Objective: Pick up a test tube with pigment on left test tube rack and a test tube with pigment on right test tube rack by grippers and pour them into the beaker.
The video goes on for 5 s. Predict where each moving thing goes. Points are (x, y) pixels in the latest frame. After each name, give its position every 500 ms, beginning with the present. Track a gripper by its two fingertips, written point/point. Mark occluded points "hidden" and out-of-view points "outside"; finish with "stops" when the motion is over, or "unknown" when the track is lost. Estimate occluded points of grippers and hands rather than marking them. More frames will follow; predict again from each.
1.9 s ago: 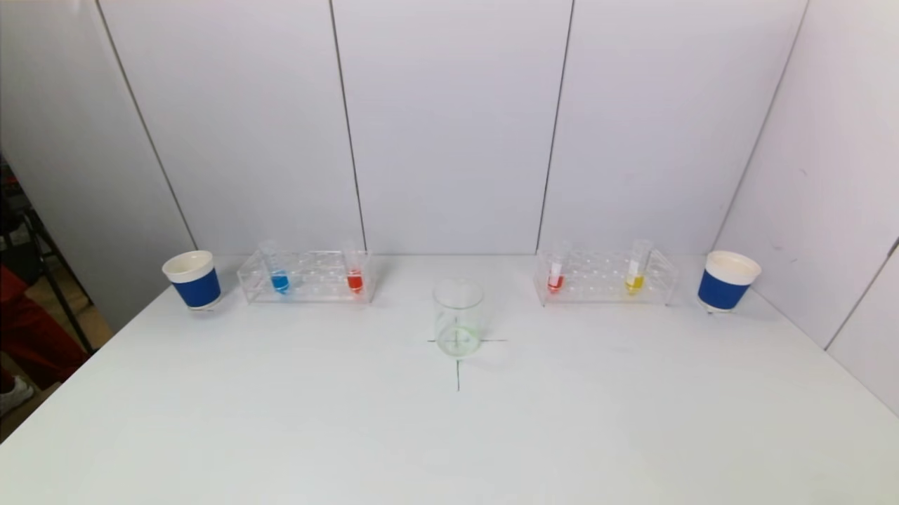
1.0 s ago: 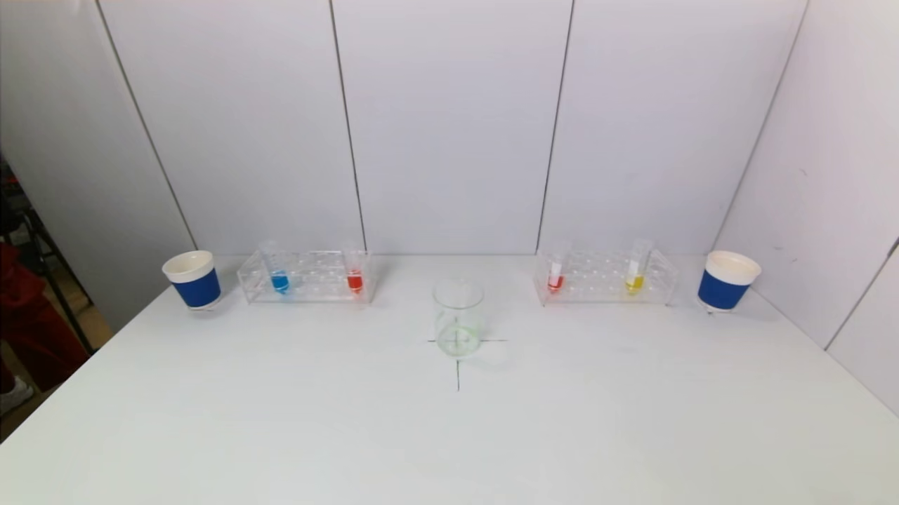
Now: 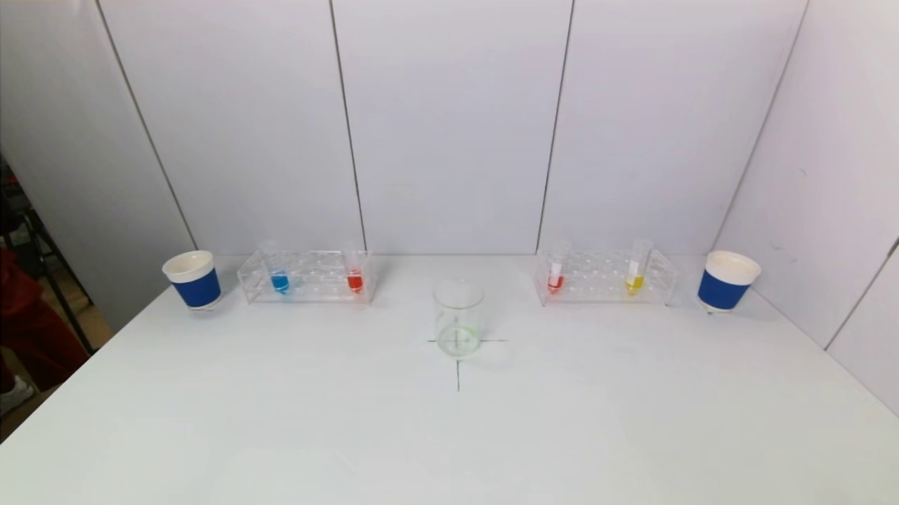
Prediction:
robot's left gripper: outside outside/(16, 339) (49, 260)/(149, 263) (152, 250)/(227, 254) (206, 270)/(266, 275) (226, 277)/(281, 282) (224, 268)/(277, 271) (225, 261)/(277, 265) (230, 257)/(281, 261) (245, 253)/(295, 258) (246, 250)/(296, 255)

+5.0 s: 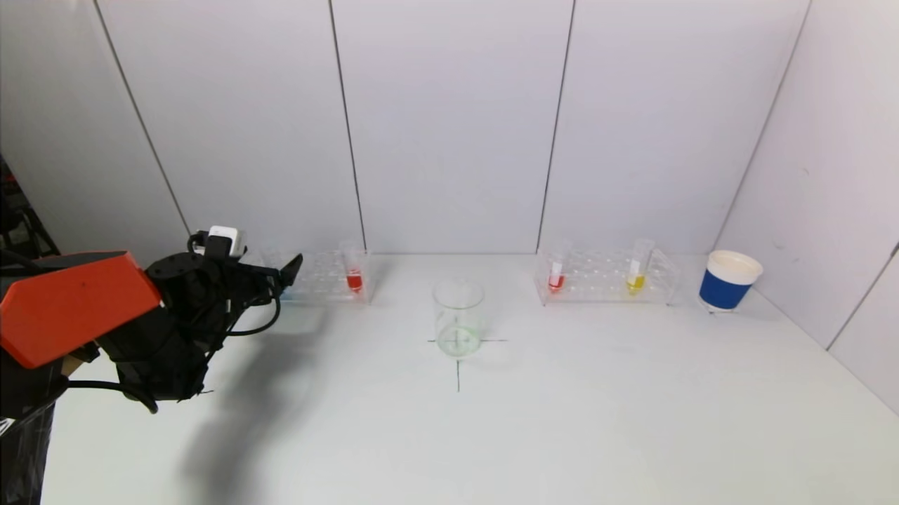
test tube with blue pigment: (275, 268) (275, 268) (275, 268) (275, 268) (275, 268) (274, 268) (274, 268) (273, 264) (270, 253) (269, 234) (270, 206)
robot's left gripper: (246, 250)/(296, 255) (241, 247)/(291, 252) (241, 248)/(291, 253) (242, 250)/(292, 255) (246, 251)/(289, 256) (262, 253)/(273, 254) (262, 253)/(273, 254) (260, 250)/(271, 251) (257, 240)/(268, 241) (255, 225)/(266, 226) (251, 205)/(263, 206)

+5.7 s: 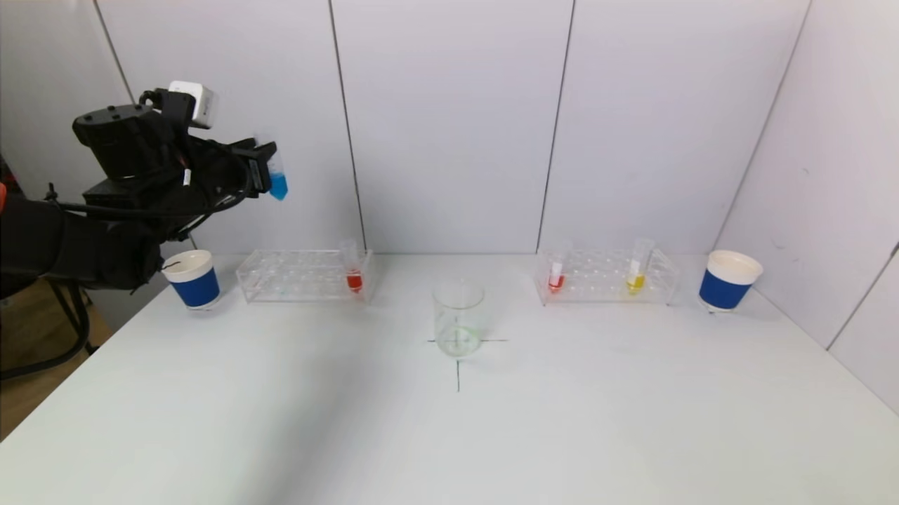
test tube with blue pigment: (271, 166) (306, 133) (348, 132) (382, 150) (402, 169) (421, 185) (430, 205) (435, 206) (435, 201) (433, 194) (440, 205)
robot's left gripper: (255, 141)/(268, 143) (295, 105)/(306, 108) (336, 98)/(345, 101) (369, 120)/(373, 125) (391, 132)/(393, 139) (411, 167)/(413, 178) (423, 187)/(425, 199) (428, 192)/(430, 204) (428, 190)/(429, 203) (426, 185)/(428, 198) (432, 195)/(433, 209)

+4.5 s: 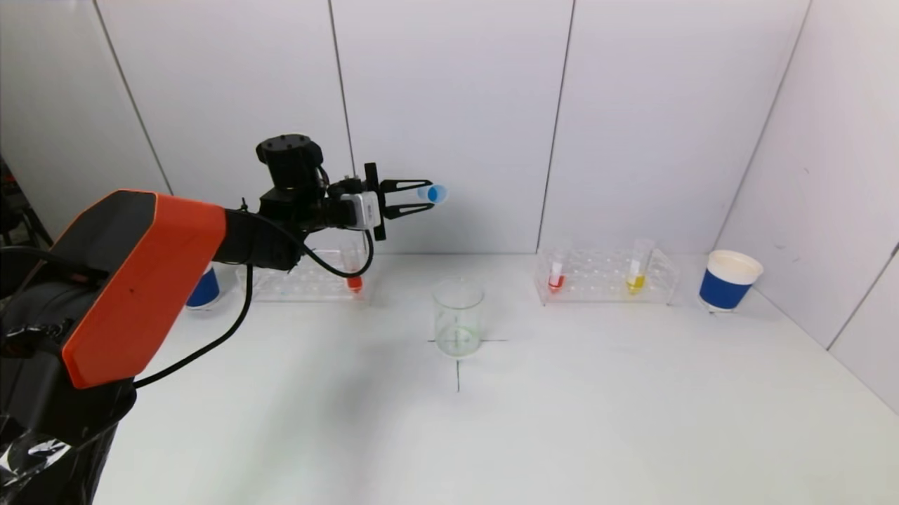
test tube with blue pigment: (433, 194) (439, 204) (442, 221) (445, 237) (444, 244) (443, 249) (446, 246) (449, 244) (448, 243) (448, 234) (448, 226)
robot's left gripper: (426, 184)/(427, 197) (431, 194)/(432, 207) (439, 213)/(439, 226) (439, 228)/(438, 242) (435, 240)/(434, 253) (439, 245)/(436, 257) (444, 242)/(440, 254) (446, 241)/(443, 252) (445, 242)/(441, 253) (445, 234)/(441, 244) (446, 227)/(441, 237)

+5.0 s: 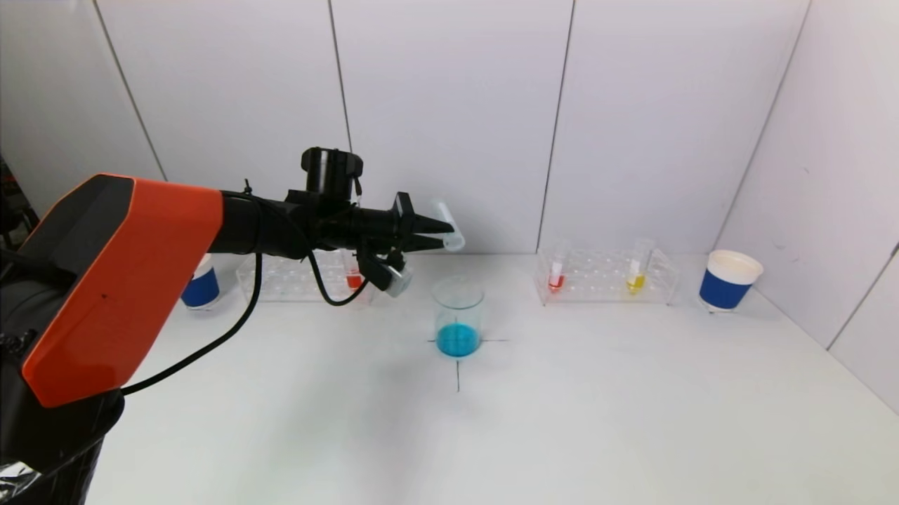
test tube with blue pigment: (448, 226) (448, 225) (449, 217) (422, 194) (395, 170) (333, 144) (236, 123) (165, 154) (153, 195) (169, 217) (175, 229)
robot's left gripper: (446, 227)/(441, 237) (446, 228)/(442, 238) (447, 215)/(443, 226) (428, 176)/(427, 190) (391, 163)/(393, 176) (334, 121)/(341, 131) (230, 97)/(241, 104) (151, 133)/(164, 136) (142, 175)/(155, 177) (156, 199)/(168, 200) (164, 215)/(176, 216)

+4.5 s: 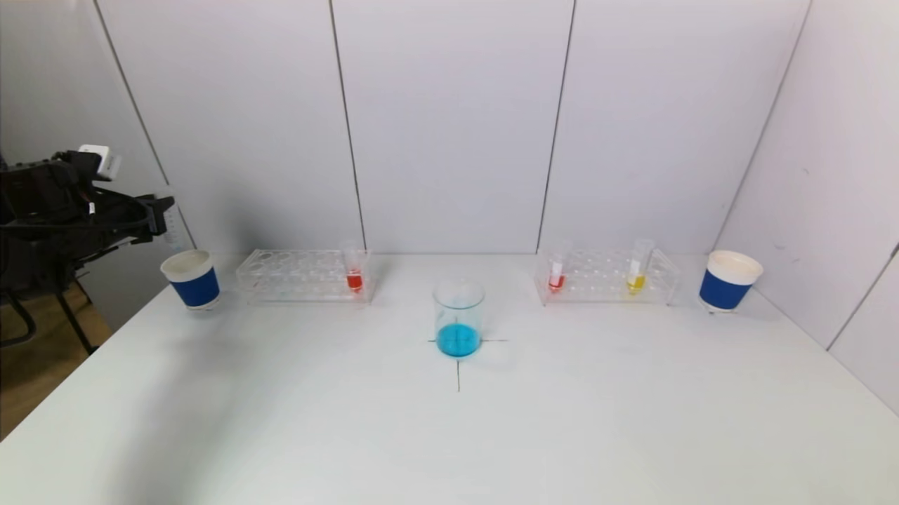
test tube with blue pigment: (170, 219) (175, 229) (179, 239) (181, 247) (183, 250) (184, 261) (185, 272) stops
robot's left gripper: (157, 200)/(169, 201) (164, 215)/(176, 216) (167, 223)/(178, 224) (169, 229)/(180, 229) (169, 232)/(181, 232) (166, 229)/(182, 230) (150, 228)/(198, 231) (137, 215)/(193, 219) (123, 173)/(187, 179) (145, 177)/(223, 188) (51, 256)/(149, 274)

